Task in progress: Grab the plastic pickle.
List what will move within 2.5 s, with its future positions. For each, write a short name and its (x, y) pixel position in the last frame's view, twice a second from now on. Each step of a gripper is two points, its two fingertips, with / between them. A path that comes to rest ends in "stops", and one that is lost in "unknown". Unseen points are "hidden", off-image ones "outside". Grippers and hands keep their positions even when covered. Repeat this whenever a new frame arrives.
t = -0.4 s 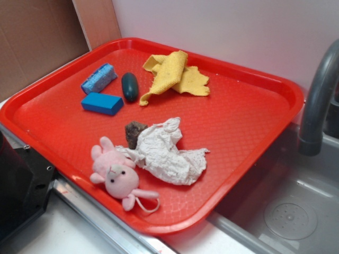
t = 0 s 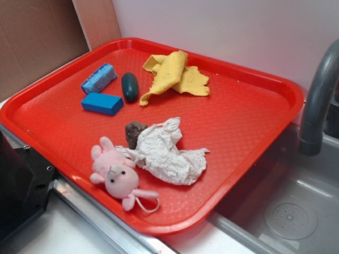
dark green plastic pickle: (130, 87) (130, 87) (129, 87) (128, 88) (127, 88) (88, 51)
blue rectangular block: (102, 104) (102, 104) (101, 105) (99, 108) (97, 111) (93, 115)
robot's right gripper: outside (29, 7)/(71, 6) (80, 32)/(119, 17) (101, 62)/(138, 50) (111, 95)/(143, 87) (86, 69)/(111, 66)

